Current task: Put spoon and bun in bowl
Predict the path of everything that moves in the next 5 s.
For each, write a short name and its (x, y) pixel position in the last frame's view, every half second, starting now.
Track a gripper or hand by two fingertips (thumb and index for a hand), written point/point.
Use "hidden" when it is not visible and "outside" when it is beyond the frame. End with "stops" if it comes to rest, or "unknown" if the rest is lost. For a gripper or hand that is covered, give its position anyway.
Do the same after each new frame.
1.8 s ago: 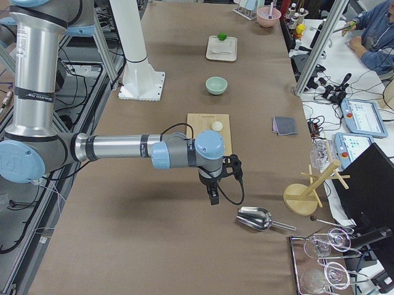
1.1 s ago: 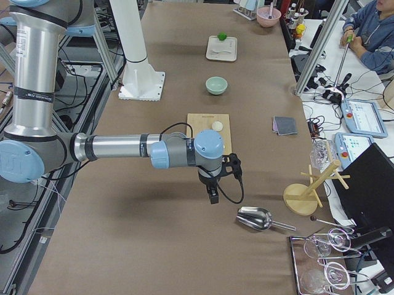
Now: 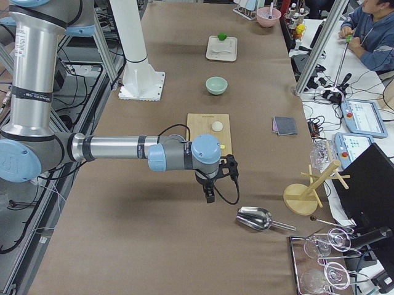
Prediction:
hand on the right: (353, 39)/(349, 42) (361, 36)/(357, 40) outside outside outside outside outside outside outside outside outside
robot's left gripper: outside outside outside (225, 11)/(226, 16) (227, 30)/(227, 36) (227, 41)/(227, 47) (225, 45)/(225, 51) (224, 48)/(224, 53) (224, 50)/(224, 52) (227, 52)/(227, 53) (229, 56)/(229, 57)
robot's right gripper: (204, 177)/(209, 197) (205, 177)/(209, 198) (206, 174)/(209, 195) (207, 170)/(210, 191) (214, 151)/(215, 170) (215, 132)/(216, 149) (213, 123)/(216, 139) (212, 120)/(215, 135) (211, 118)/(214, 133) (211, 117)/(213, 131) (212, 117)/(216, 130)

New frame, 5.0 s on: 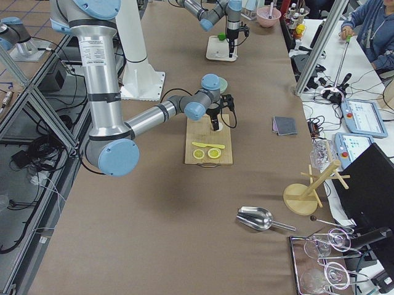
white bun: (217, 126) (217, 126) (217, 126) (217, 126) (218, 114) (220, 101) (218, 88) (215, 88) (213, 87) hidden hidden
white spoon: (226, 56) (223, 64) (221, 72) (223, 77) hidden hidden (222, 84) (222, 84) (222, 84) hidden hidden
robot's left gripper: (229, 56)/(229, 57) (226, 64)/(226, 65) (224, 71)/(224, 73) (226, 77)/(226, 79) (225, 77)/(226, 82) (227, 63)/(229, 69) (229, 34)/(228, 40) (231, 24)/(229, 29) (230, 24)/(229, 29) (229, 18)/(227, 24) (227, 4)/(224, 10)
robot's right gripper: (212, 117)/(215, 130) (216, 117)/(219, 129) (216, 121)/(219, 129) (216, 125)/(217, 126) (217, 121)/(217, 122) (220, 106)/(220, 107) (218, 84)/(219, 85) (215, 78)/(215, 78) (212, 78)/(212, 85) (216, 90)/(216, 102) (221, 123)/(224, 138)

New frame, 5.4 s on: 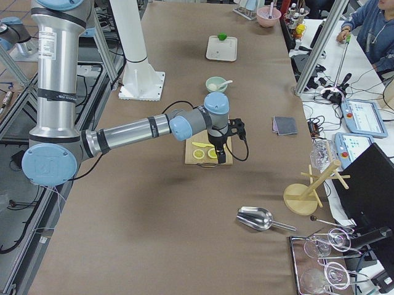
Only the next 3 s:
robot's right gripper: (216, 146)/(221, 163) (212, 165)/(216, 183) (212, 176)/(217, 195) (211, 179)/(215, 199) stops

